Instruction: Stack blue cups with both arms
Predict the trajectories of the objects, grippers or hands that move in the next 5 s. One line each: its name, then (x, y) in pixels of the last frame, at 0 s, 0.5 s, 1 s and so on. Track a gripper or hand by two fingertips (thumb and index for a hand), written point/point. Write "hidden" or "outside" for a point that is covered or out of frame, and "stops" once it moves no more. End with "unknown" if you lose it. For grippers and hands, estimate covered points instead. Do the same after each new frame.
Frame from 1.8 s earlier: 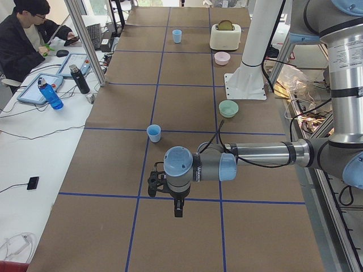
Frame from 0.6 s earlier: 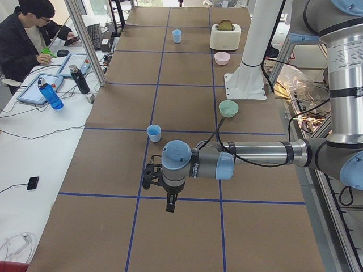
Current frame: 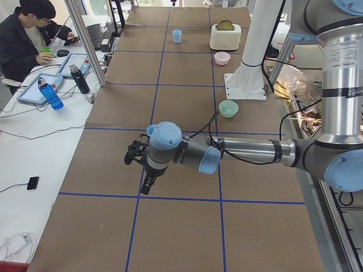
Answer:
light blue cup: (154, 133) (154, 133) (154, 133) (154, 133) (154, 133) (154, 133) (154, 133) (159, 115) (165, 94) (170, 81) (176, 80)
human hand on the left: (51, 54)/(54, 57) (49, 53)/(51, 56) (46, 52)/(48, 54) (45, 53)/(47, 56) (46, 57)/(49, 60) (47, 61)/(50, 63) stops
robot's left gripper: (147, 191)/(156, 172) (132, 180)/(144, 162) (130, 164)/(143, 148) (140, 148)/(146, 132) (145, 140)/(150, 126) (148, 140)/(152, 129) (151, 135)/(151, 135) (153, 117)/(153, 117) (158, 94)/(158, 94) (171, 81)/(171, 81) (177, 80)/(177, 80)
robot's right gripper: (173, 6)/(172, 2) (171, 6)/(169, 2) (166, 4)/(164, 0) (163, 9)/(161, 4) (163, 12)/(161, 6) stops

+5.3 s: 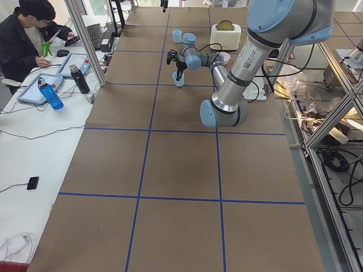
light blue cup: (177, 36) (177, 36) (177, 36) (177, 36) (177, 36) (177, 36) (177, 36) (177, 36) (176, 36) (170, 37) (165, 37)
human hand on the left: (48, 61)/(51, 63) (43, 58)/(47, 61) (39, 55)/(42, 58) (34, 52)/(37, 55) (37, 54)/(40, 57) (41, 56)/(44, 58) (40, 55)/(43, 57) (40, 55)/(43, 56) (44, 59)/(47, 61) stops
robot's left gripper: (177, 81)/(177, 80) (178, 82)/(178, 79) (173, 82)/(175, 73) (150, 100)/(156, 90) (137, 150)/(147, 136) (151, 195)/(158, 175) (155, 201)/(160, 180) stops
robot's right gripper: (164, 13)/(161, 7) (164, 13)/(161, 7) (164, 13)/(161, 8) (164, 12)/(162, 7) (167, 14)/(165, 10) (170, 19)/(168, 15) (174, 25)/(172, 20) (176, 32)/(174, 26) (175, 33)/(174, 31) (174, 32)/(174, 32) (165, 32)/(165, 32)

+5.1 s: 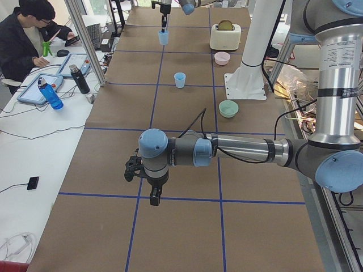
light blue cup: (163, 37) (170, 52) (176, 63) (178, 68) (181, 72) (180, 76) stops
robot's right gripper: (163, 33)/(163, 33) (167, 46)/(167, 45) (179, 60)/(179, 60) (182, 64)/(182, 64) (182, 66)/(182, 66) (181, 69)/(181, 68) (180, 72)/(180, 68) (169, 64)/(171, 56) (155, 41)/(156, 33) (155, 18)/(153, 11) (170, 6)/(169, 0)

